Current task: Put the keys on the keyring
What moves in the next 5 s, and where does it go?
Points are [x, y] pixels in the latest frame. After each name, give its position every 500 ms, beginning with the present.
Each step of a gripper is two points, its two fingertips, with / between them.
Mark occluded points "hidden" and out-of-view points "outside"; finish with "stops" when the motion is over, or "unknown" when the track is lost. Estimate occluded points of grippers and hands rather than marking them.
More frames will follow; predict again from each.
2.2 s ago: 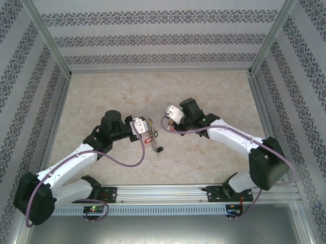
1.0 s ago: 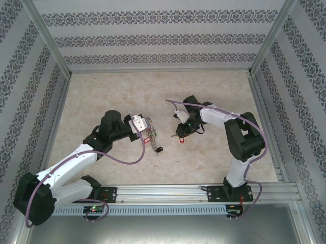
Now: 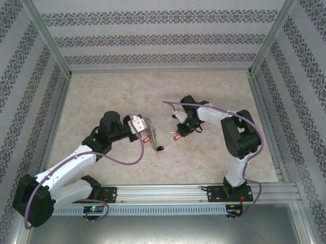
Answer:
key with red tag: [176, 136] [177, 131] [165, 130] [159, 128] [158, 128] [157, 127] [157, 126] [156, 125] [157, 126] [152, 130] [138, 138]
robot's left gripper: [149, 123]/[149, 123] [149, 123]/[149, 123] [152, 124]/[152, 125] [154, 124]/[154, 124] [154, 123]/[154, 123] [154, 122]/[154, 122] [154, 120]/[154, 120] [155, 119]/[155, 119] [156, 118]/[156, 118] stops
robot's right gripper: [181, 134]/[181, 134] [179, 130]/[179, 130] [166, 128]/[166, 127] [159, 126]/[159, 126] [156, 124]/[157, 124] [157, 123]/[157, 123] [158, 121]/[158, 120] [158, 120]/[158, 120] [157, 122]/[157, 122] [158, 121]/[159, 120] [163, 120]/[164, 118]

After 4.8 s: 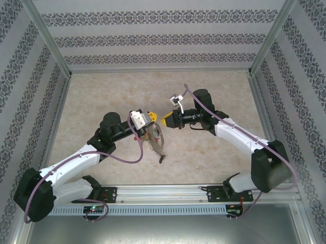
large metal keyring with tagged keys: [155, 139] [155, 138] [155, 137] [156, 138] [160, 139] [166, 133] [178, 123] [180, 122] [171, 122] [162, 120] [161, 118]
key with red tag: [140, 138] [136, 138] [136, 137] [138, 137] [142, 137] [159, 142] [175, 141] [177, 136] [169, 121] [160, 106] [157, 105]
robot's left gripper: [157, 116]/[157, 116] [154, 115]/[154, 115] [135, 117]/[144, 121] [135, 124]/[145, 123] [132, 124]/[141, 121] [116, 115]/[125, 111] [110, 118]/[120, 114] [111, 116]/[119, 113] [124, 103]/[131, 104] [118, 106]/[127, 107] [108, 111]/[121, 110]
robot's right gripper: [161, 121]/[162, 120] [168, 117]/[171, 115] [166, 131]/[171, 130] [161, 131]/[168, 129] [164, 130]/[167, 129] [173, 122]/[175, 120] [187, 108]/[189, 106] [187, 106]/[189, 104] [182, 101]/[182, 100] [184, 97]/[184, 96] [186, 103]/[193, 89]

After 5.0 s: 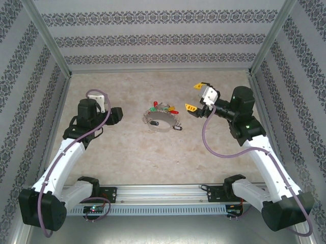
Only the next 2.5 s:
robot's left gripper: [108, 111]/[120, 110] [94, 116]/[113, 115] [94, 121]/[113, 121] [99, 122]/[117, 124] [98, 116]/[115, 117] [98, 115]/[115, 116]
robot's right gripper: [186, 103]/[194, 89] [212, 110]/[233, 107] [212, 121]/[231, 119] [212, 124]/[230, 124] [212, 115]/[229, 116] [212, 110]/[230, 111]

